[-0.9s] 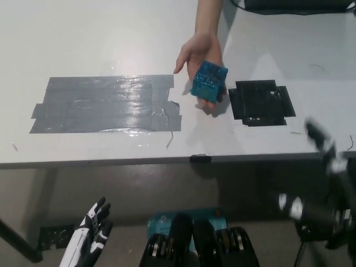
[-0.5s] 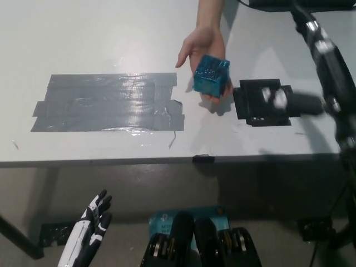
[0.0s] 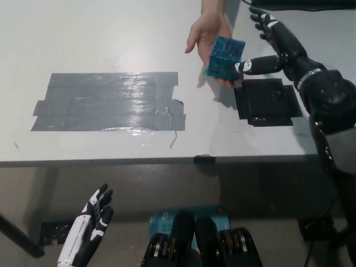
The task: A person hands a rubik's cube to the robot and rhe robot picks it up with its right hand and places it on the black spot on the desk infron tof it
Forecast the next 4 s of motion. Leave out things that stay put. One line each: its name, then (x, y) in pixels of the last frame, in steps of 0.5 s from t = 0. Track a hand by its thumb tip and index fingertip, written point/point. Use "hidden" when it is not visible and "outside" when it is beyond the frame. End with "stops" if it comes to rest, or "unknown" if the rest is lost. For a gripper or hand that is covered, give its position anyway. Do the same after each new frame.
blue rubik's cube: (226, 58) (241, 51) (243, 51) (251, 38) (268, 33) (274, 86) (268, 88) stops
human hand: (186, 52)/(219, 82) (200, 45)/(230, 75) (203, 38)/(230, 72) (206, 28)/(228, 75) outside outside outside outside outside
left robot hand: (110, 208)/(106, 185) (113, 203)/(108, 177) (117, 200)/(110, 174) (118, 198)/(110, 172) (118, 198)/(110, 173) (117, 202)/(109, 176) (117, 203)/(110, 177) (117, 204)/(110, 179) (117, 206)/(111, 182)
right robot hand: (235, 67)/(250, 8) (218, 68)/(237, 12) (220, 56)/(246, 26) (229, 42)/(247, 10) (245, 36)/(266, 10) (256, 84)/(277, 47) (255, 66)/(281, 20) (264, 53)/(299, 4) (279, 107)/(313, 22)

